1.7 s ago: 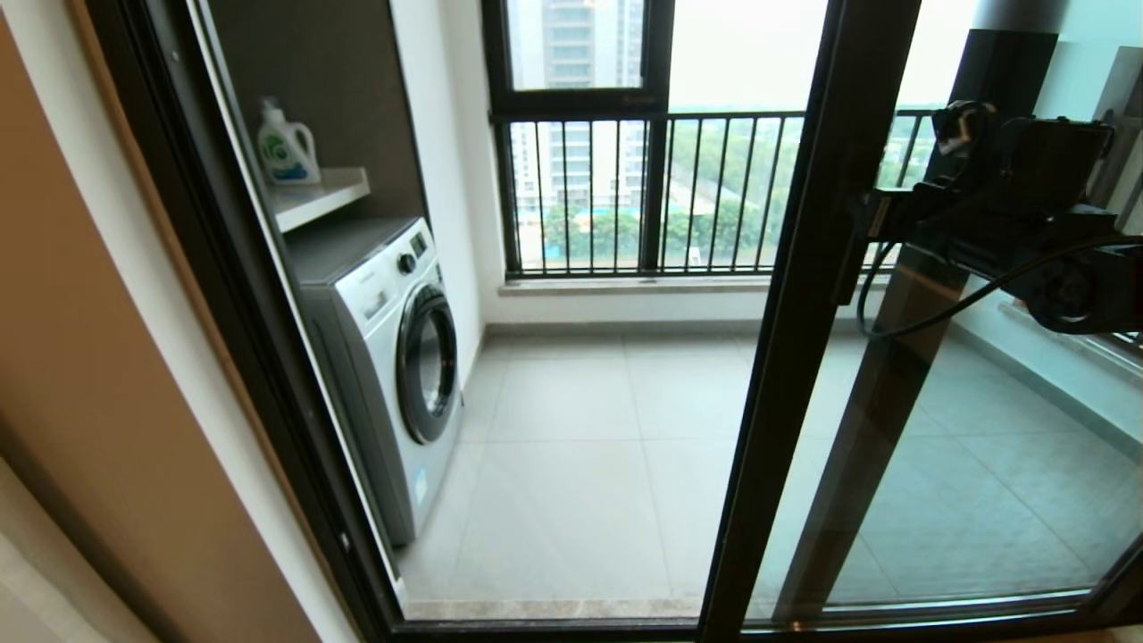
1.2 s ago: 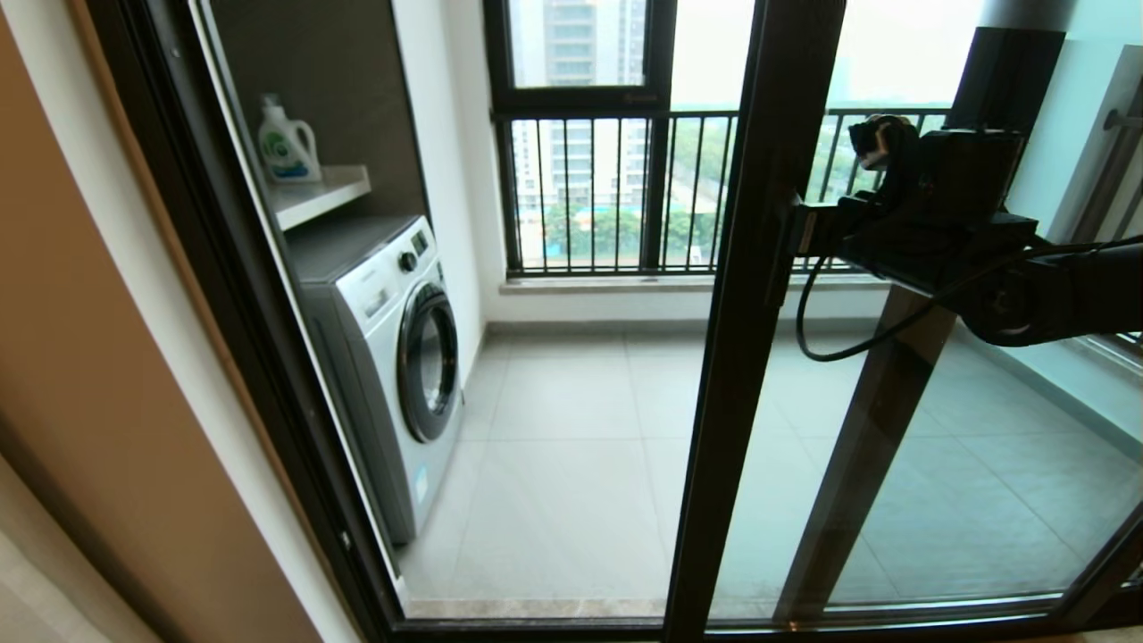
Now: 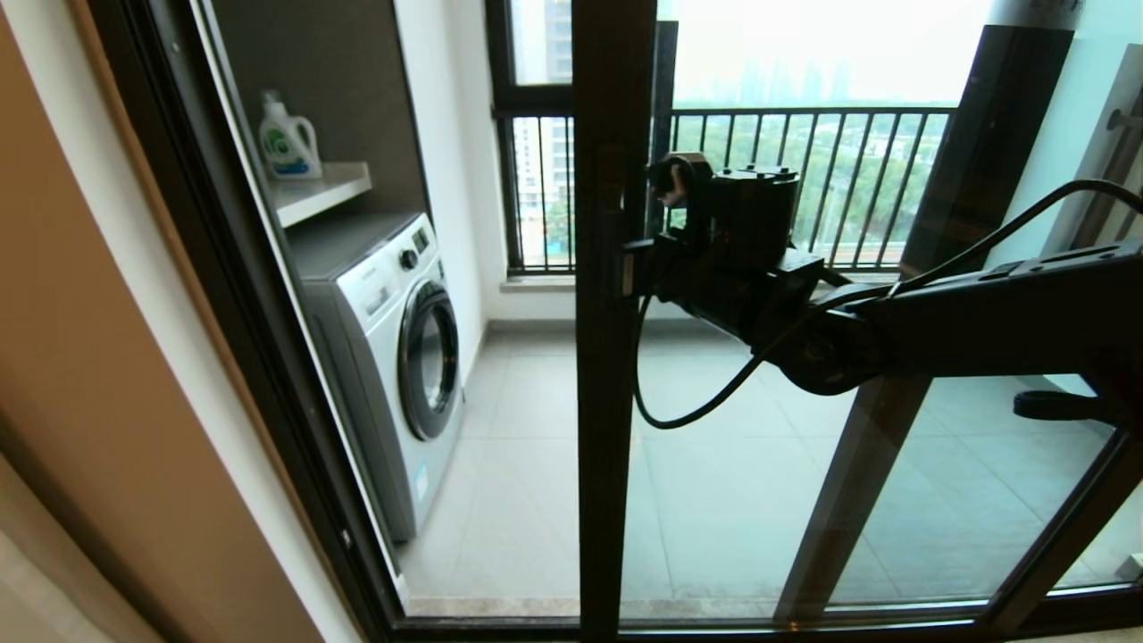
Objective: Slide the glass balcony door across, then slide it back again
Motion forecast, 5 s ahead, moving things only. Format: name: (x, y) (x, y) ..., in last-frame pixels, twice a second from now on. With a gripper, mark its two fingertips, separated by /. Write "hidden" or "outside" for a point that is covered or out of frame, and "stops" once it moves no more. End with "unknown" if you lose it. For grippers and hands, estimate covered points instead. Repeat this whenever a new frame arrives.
dark-framed sliding glass door: (875, 318) (851, 315) (845, 314) stops
right gripper: (621, 263)/(627, 250) (651, 257)/(658, 244) outside outside outside outside outside outside outside outside outside

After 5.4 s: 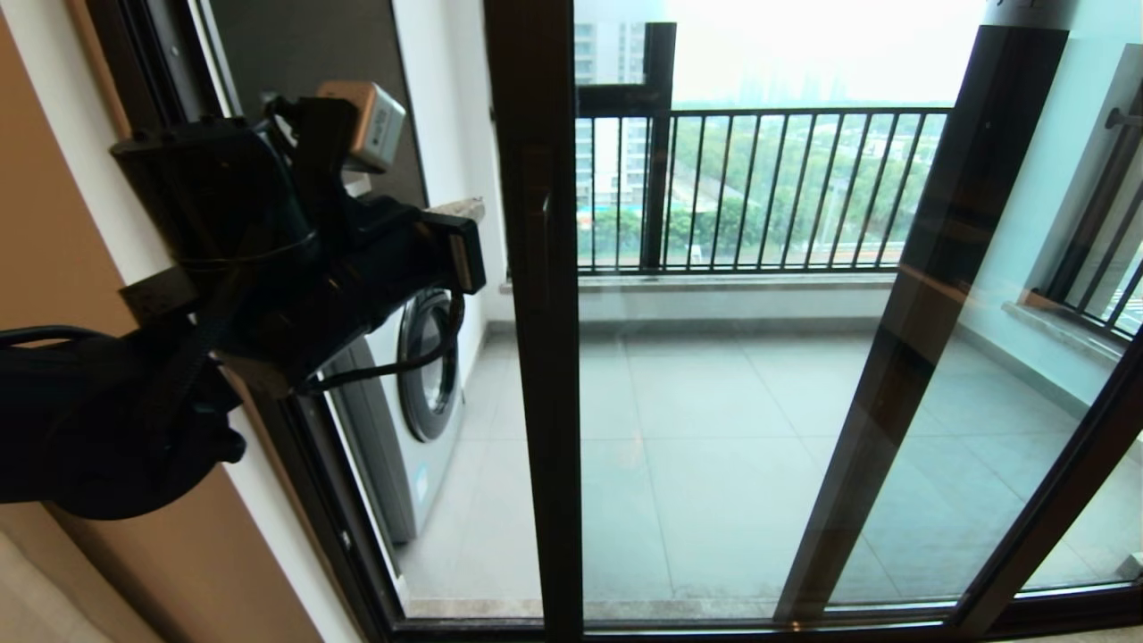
dark-framed sliding glass door: (839, 314) (839, 314) (839, 314) (839, 314) (836, 314) (830, 313) (805, 310) (781, 308) (763, 307) (744, 306) (721, 305)
left gripper: (468, 205)/(482, 205) (533, 211)/(547, 211) (564, 218)/(578, 218) (561, 228)/(577, 228) (553, 222)/(569, 222) (543, 220)/(559, 220) (496, 218)/(511, 218) (450, 220)/(464, 220) (414, 227)/(429, 227) (379, 234)/(395, 234) (341, 238)/(357, 238)

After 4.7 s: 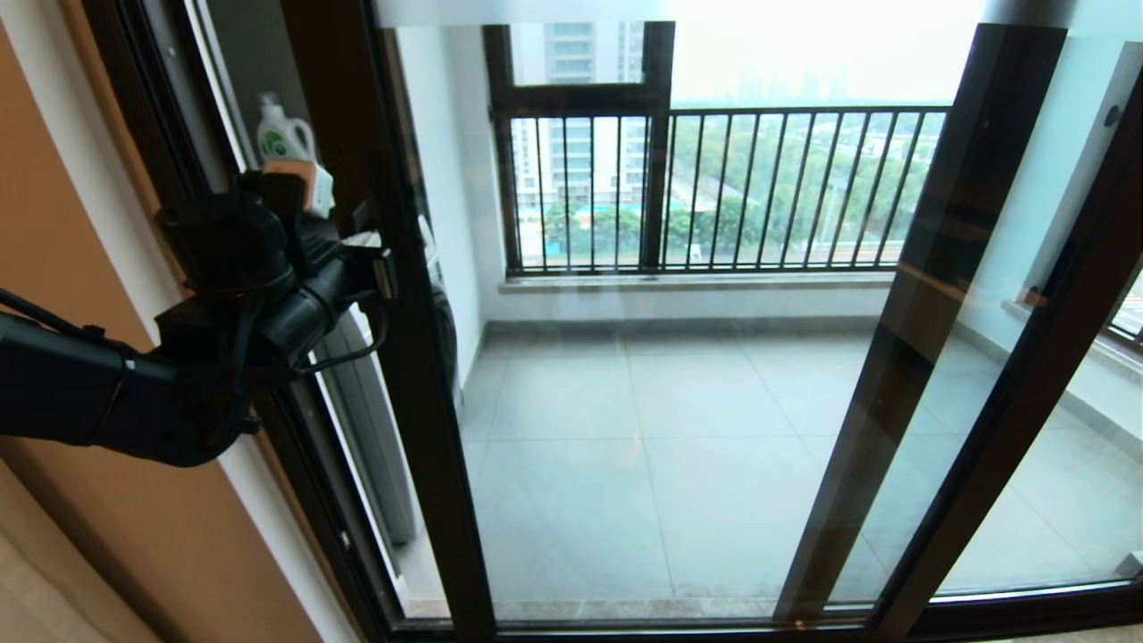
dark-framed sliding glass door: (736, 305) (708, 304) (674, 303) (633, 301) (613, 300) stops
left gripper: (363, 238)/(379, 238) (322, 239)/(338, 239) (280, 242)/(296, 242) (239, 250)/(255, 250) (222, 255)/(238, 255) (216, 254)/(232, 254) (213, 250)/(229, 250) (214, 241)/(230, 241) (214, 232)/(230, 232) (186, 254)/(202, 253) (166, 272)/(182, 270)

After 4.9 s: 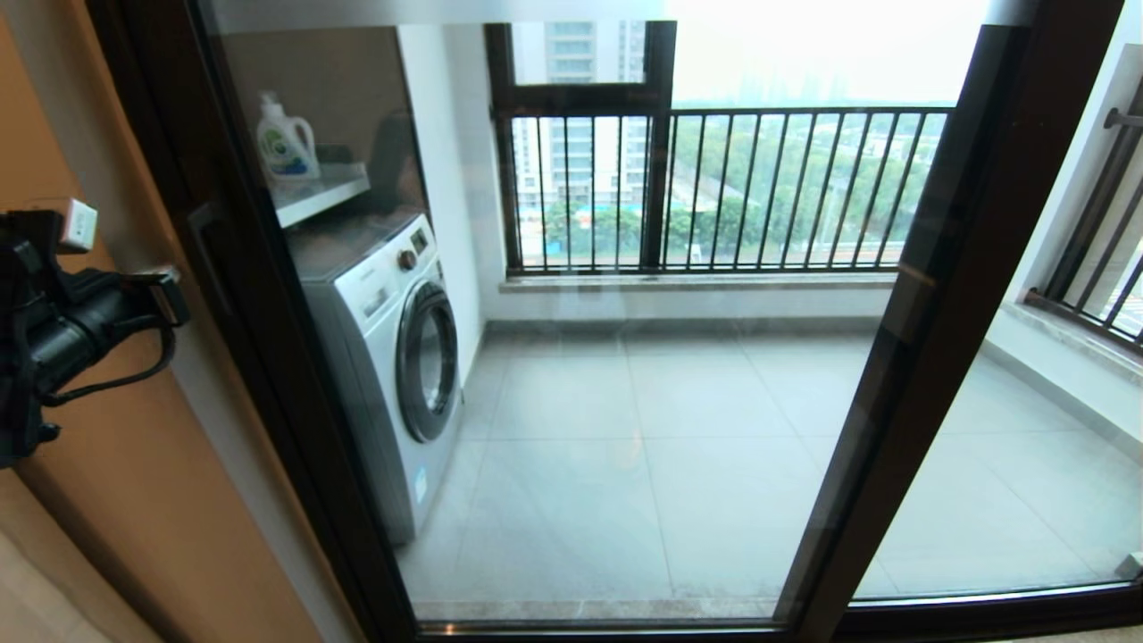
left gripper: (161, 273)/(177, 271) (200, 265)/(216, 264) (240, 256)/(256, 256) (277, 249)/(293, 249) (276, 260)/(292, 260) (275, 270)/(291, 270) outside outside outside outside outside

